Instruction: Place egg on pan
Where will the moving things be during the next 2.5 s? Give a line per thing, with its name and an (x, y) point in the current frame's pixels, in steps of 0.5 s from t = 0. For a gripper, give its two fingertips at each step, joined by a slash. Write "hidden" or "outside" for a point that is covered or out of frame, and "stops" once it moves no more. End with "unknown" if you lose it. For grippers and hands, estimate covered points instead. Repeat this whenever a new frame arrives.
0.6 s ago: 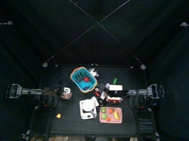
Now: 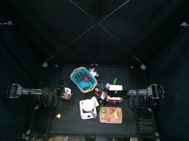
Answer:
brown egg: (68, 96) (77, 95) (83, 100) (87, 104) stops
robot's left gripper: (69, 91)/(74, 92) (77, 93)/(80, 96) (85, 100)/(87, 104) (88, 103)/(89, 107) stops

